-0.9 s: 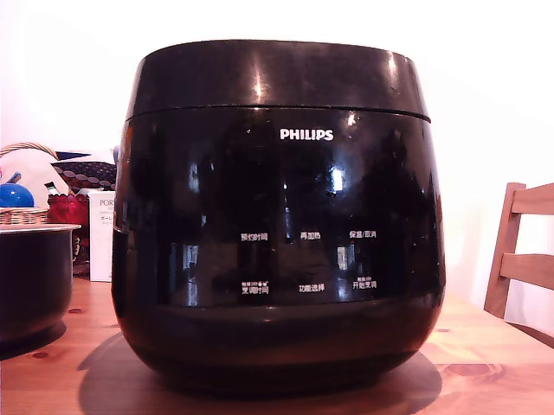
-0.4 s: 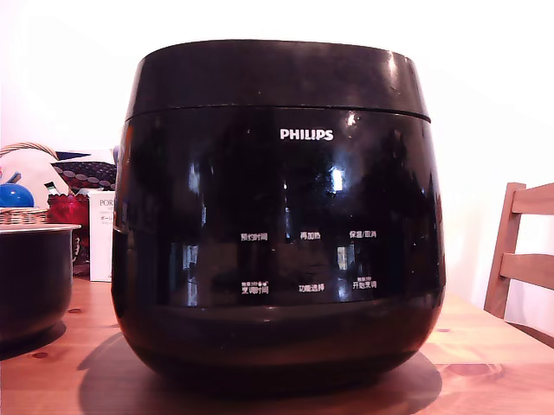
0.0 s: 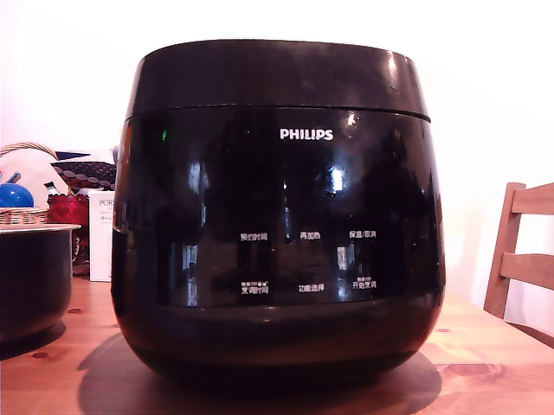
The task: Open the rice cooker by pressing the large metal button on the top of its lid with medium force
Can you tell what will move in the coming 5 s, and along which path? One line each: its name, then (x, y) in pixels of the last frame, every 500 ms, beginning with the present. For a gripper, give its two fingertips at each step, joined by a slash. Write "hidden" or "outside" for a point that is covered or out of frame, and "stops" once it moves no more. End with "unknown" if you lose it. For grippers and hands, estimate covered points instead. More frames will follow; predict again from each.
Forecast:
black rice cooker lid: (278, 80) (278, 80) (278, 80) (278, 80) (278, 80) (278, 80) (278, 80) (278, 80) (278, 80) (275, 75) (269, 64)
black robot gripper: outside outside outside outside outside (299, 54)/(289, 55) (296, 58)/(286, 60) (303, 59)/(293, 61) (317, 58)/(307, 60) (325, 58)/(315, 60) outside

